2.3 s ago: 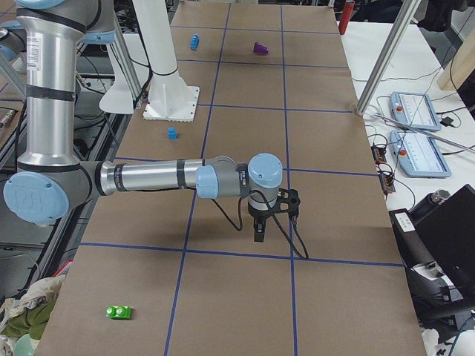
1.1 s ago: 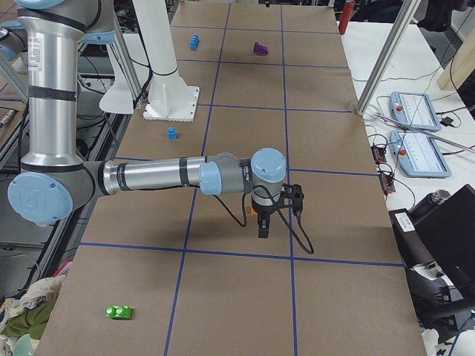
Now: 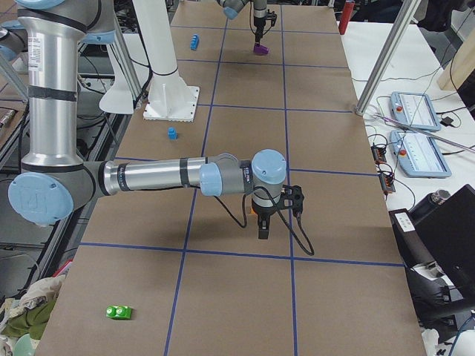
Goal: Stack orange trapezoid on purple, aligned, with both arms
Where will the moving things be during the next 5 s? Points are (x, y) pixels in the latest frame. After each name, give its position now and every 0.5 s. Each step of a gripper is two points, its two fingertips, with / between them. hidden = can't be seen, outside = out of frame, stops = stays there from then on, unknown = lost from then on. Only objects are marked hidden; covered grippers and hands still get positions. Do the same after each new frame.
purple trapezoid block: (260, 49) (260, 49) (262, 49) (265, 50) (267, 52) (271, 73) (275, 94) (276, 105) stops
robot's left gripper: (261, 40)/(258, 48) (258, 44)/(256, 52) (258, 47)/(256, 54) (255, 50)/(254, 53) (262, 53)/(261, 55) (266, 73)/(264, 76) (273, 98)/(270, 101) (272, 106)/(269, 109) (276, 101)/(267, 108) (285, 83)/(278, 91) (287, 71)/(281, 80)
robot's right gripper: (263, 210)/(263, 235) (262, 211)/(262, 236) (263, 211)/(262, 236) (264, 208)/(264, 233) (269, 202)/(270, 227) (269, 202)/(270, 227) (271, 201)/(271, 226) (271, 199)/(272, 224) (272, 194)/(272, 219) (268, 181)/(268, 203) (259, 187)/(260, 207)

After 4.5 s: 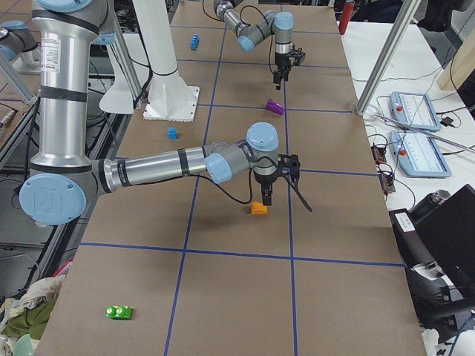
orange trapezoid block: (258, 208) (258, 208) (258, 208) (258, 208) (259, 208) (264, 195) (270, 183) (273, 157) (275, 127) (277, 97) (277, 91)
robot's left gripper: (286, 82)/(278, 90) (287, 71)/(281, 79) (287, 71)/(280, 79) (286, 70)/(280, 79) (286, 71)/(279, 79) (285, 71)/(279, 79) (286, 66)/(279, 74) (290, 44)/(284, 52) (288, 18)/(281, 25) (283, 6)/(276, 13) (280, 5)/(273, 12)
robot's right gripper: (268, 181)/(268, 203) (258, 188)/(260, 207) (253, 195)/(255, 214) (257, 196)/(260, 214) (257, 200)/(259, 216) (256, 205)/(257, 213) (265, 186)/(265, 193) (282, 134)/(281, 140) (280, 91)/(278, 95) (276, 85)/(273, 88) (277, 91)/(273, 94)

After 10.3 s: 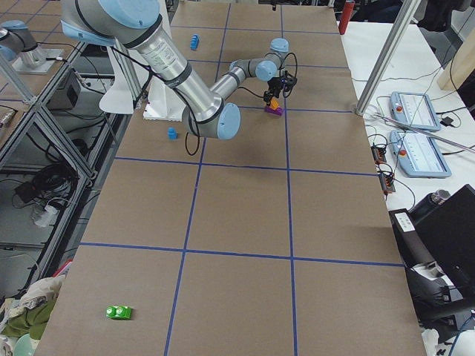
robot's left gripper: (280, 5)/(273, 12) (281, 4)/(274, 11) outside/(273, 5) outside/(270, 0) outside outside outside stops
robot's right gripper: (276, 99)/(268, 106) (285, 88)/(276, 98) (295, 99)/(288, 113) (292, 157)/(292, 176) (279, 192)/(279, 214) (269, 213)/(267, 238) (270, 226)/(268, 252) stops

